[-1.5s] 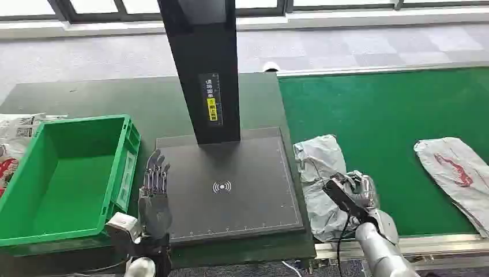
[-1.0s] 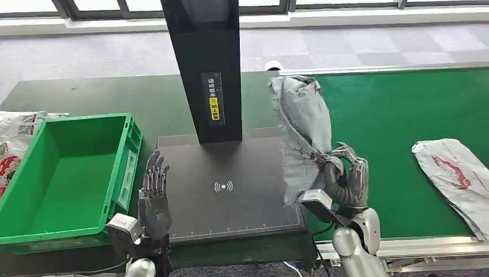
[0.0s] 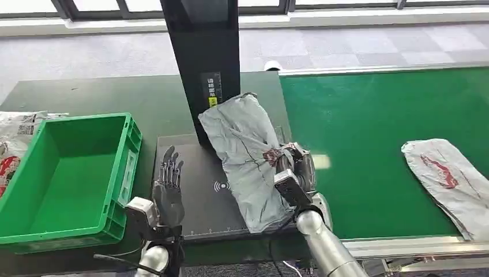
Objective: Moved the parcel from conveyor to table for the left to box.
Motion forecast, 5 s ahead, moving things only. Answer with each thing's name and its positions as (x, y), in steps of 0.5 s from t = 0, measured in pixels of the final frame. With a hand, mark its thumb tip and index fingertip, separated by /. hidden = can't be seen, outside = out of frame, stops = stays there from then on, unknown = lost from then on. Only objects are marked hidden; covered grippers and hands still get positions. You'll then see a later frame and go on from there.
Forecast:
grey plastic mailer with red print: (248, 161) (243, 172) (238, 182) (234, 191) (234, 191) (234, 191) (234, 191) (235, 190) (235, 191) (232, 202) (228, 208)
long white mailer with red logo: (450, 187) (446, 188) (443, 189) (439, 189) (435, 189) (431, 189) (426, 190) (421, 190) (415, 190) (410, 191) (405, 191)
wide white padded mailer with red print: hidden hidden hidden hidden (488, 139) (487, 143) (486, 148) (485, 152) (485, 155) (483, 159) (482, 162)
left robot hand: (158, 188)/(172, 146) (161, 189)/(175, 147) (165, 190)/(178, 148) (169, 192)/(180, 149) (173, 196)/(178, 150) (186, 211)/(191, 161) (224, 238)/(225, 183) (232, 245)/(236, 195) (235, 250)/(241, 202) (238, 244)/(242, 219) (239, 241)/(241, 227)
right robot hand: (280, 158)/(280, 148) (273, 166)/(280, 149) (267, 175)/(280, 150) (268, 187)/(296, 152) (294, 204)/(356, 157) (301, 207)/(367, 156) (298, 205)/(359, 150) (295, 203)/(355, 147) (292, 200)/(351, 144) (289, 200)/(345, 142) (286, 200)/(340, 140)

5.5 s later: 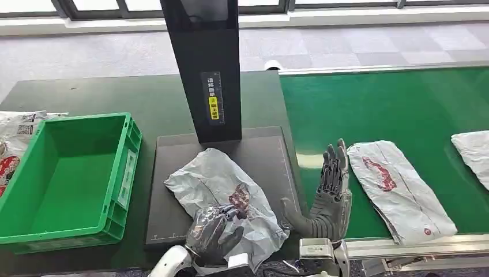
grey plastic mailer with red print: (228, 207) (228, 208) (228, 210) (221, 207) (216, 202) (214, 189) (213, 155) (193, 137) (148, 134) (102, 130) (102, 139)
long white mailer with red logo: (400, 191) (394, 191) (388, 192) (382, 192) (376, 192) (372, 193) (366, 193) (359, 193) (353, 193) (347, 194) (342, 194)
wide white padded mailer with red print: (481, 165) (479, 168) (477, 170) (473, 172) (471, 172) (468, 173) (464, 174) (460, 175) (456, 175) (452, 176) (448, 176)
left robot hand: (241, 229)/(242, 210) (233, 200)/(251, 145) (246, 197)/(261, 168) (238, 190)/(246, 170) (228, 181)/(232, 166) (216, 164)/(217, 152) (192, 131)/(189, 119) (158, 115)/(156, 105) (116, 123)/(112, 111) (73, 130)/(67, 117) (55, 138)/(44, 127)
right robot hand: (284, 199)/(341, 139) (283, 192)/(341, 132) (277, 193)/(331, 130) (274, 193)/(325, 131) (272, 193)/(324, 130) (273, 193)/(325, 130) (274, 199)/(327, 137) stops

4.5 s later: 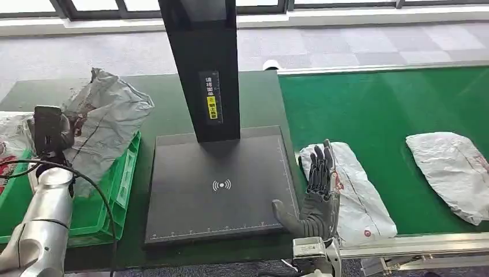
grey plastic mailer with red print: (102, 130) (102, 139) (101, 148) (101, 155) (101, 155) (101, 155) (101, 155) (100, 155) stops
long white mailer with red logo: (347, 194) (342, 194) (338, 194) (333, 194) (330, 195) (328, 195) (327, 195) (325, 195) (321, 194) (317, 195) (325, 175)
wide white padded mailer with red print: (452, 176) (448, 176) (444, 177) (440, 177) (436, 177) (433, 178) (429, 178) (423, 178) (414, 178) (408, 178) (404, 179)
left robot hand: (73, 130)/(67, 117) (55, 138)/(44, 127) (37, 146)/(20, 137) (38, 160)/(23, 141) (105, 191)/(116, 126) (130, 204)/(145, 133) (141, 206)/(154, 137) (152, 196)/(164, 132) (162, 195)/(171, 133) (168, 197)/(176, 135) (167, 197)/(174, 136)
right robot hand: (275, 201)/(327, 140) (273, 202)/(325, 139) (270, 202)/(323, 138) (277, 199)/(329, 139) (318, 190)/(361, 146) (346, 197)/(384, 155) (354, 204)/(387, 168) (337, 216)/(361, 185) (327, 212)/(342, 189) (323, 209)/(332, 194) (332, 204)/(345, 190)

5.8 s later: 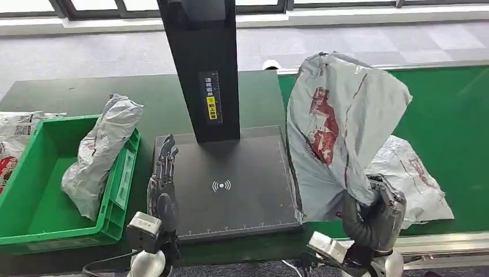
long white mailer with red logo: (342, 134) (287, 150) (249, 162) (236, 169) (226, 174) (223, 175) (220, 176) (218, 176) (215, 175) stops
wide white padded mailer with red print: (399, 180) (393, 180) (387, 181) (382, 181) (377, 181) (371, 182) (365, 182) (360, 182) (354, 183) (349, 183) (344, 183)
left robot hand: (164, 196)/(170, 135) (166, 189)/(175, 129) (168, 184)/(179, 126) (171, 184)/(181, 126) (173, 184)/(183, 125) (171, 184)/(180, 125) (169, 184)/(178, 125) (184, 188)/(190, 133) (209, 194)/(213, 145) (235, 200)/(236, 158) (233, 199)/(234, 157)
right robot hand: (348, 194)/(369, 178) (294, 183)/(309, 168) (258, 175)/(267, 160) (248, 174)/(254, 157) (240, 172)/(242, 154) (236, 181)/(255, 147) (233, 193)/(272, 139) (228, 204)/(273, 137) (220, 216)/(264, 137) (212, 227)/(254, 138) (210, 225)/(250, 136)

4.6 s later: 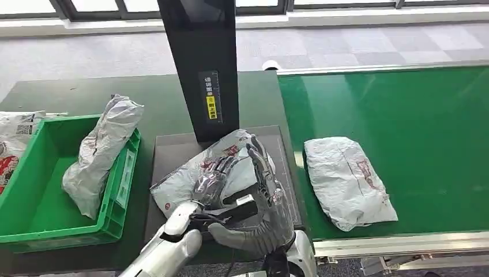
long white mailer with red logo: (212, 174) (211, 175) (200, 176) (192, 168) (83, 125) (25, 139) (55, 144) (74, 151) (74, 156) (73, 159) (71, 163)
wide white padded mailer with red print: (348, 183) (343, 184) (338, 184) (333, 184) stops
left robot hand: (235, 200)/(236, 158) (232, 199)/(233, 157) (215, 184)/(216, 168) (203, 176)/(199, 160) (86, 150)/(66, 141) (14, 138)/(4, 141) (43, 134)/(24, 139) (60, 134)/(23, 132) (45, 143)/(1, 128) (42, 170)/(28, 138) (67, 187)/(73, 139)
right robot hand: (211, 227)/(253, 136) (210, 224)/(250, 135) (206, 230)/(243, 138) (205, 234)/(244, 143) (207, 239)/(247, 148) (204, 241)/(240, 148) (202, 241)/(235, 148) (202, 238)/(233, 146) (206, 233)/(236, 145) (235, 210)/(269, 142) (290, 193)/(328, 146)

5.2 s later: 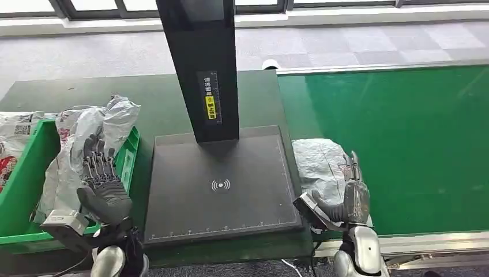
wide white padded mailer with red print: (330, 184) (330, 184) (328, 185) (324, 185) (324, 185) (327, 187) (312, 175) (287, 154) (264, 147) (246, 159) (227, 172)
left robot hand: (80, 189)/(92, 135) (80, 187)/(91, 131) (83, 184)/(95, 128) (88, 182)/(100, 128) (90, 182)/(102, 129) (90, 183)/(102, 130) (92, 182)/(104, 128) (95, 179)/(107, 126) (99, 177)/(110, 124) (103, 175)/(111, 125) (107, 173)/(113, 126)
right robot hand: (313, 192)/(353, 152) (327, 194)/(366, 163) (335, 197)/(366, 171) (331, 199)/(349, 179) (331, 198)/(341, 185) (336, 195)/(342, 183) (327, 178)/(333, 164) (310, 152)/(318, 136) (291, 139)/(300, 119) (269, 148)/(277, 120) (248, 156)/(254, 120)

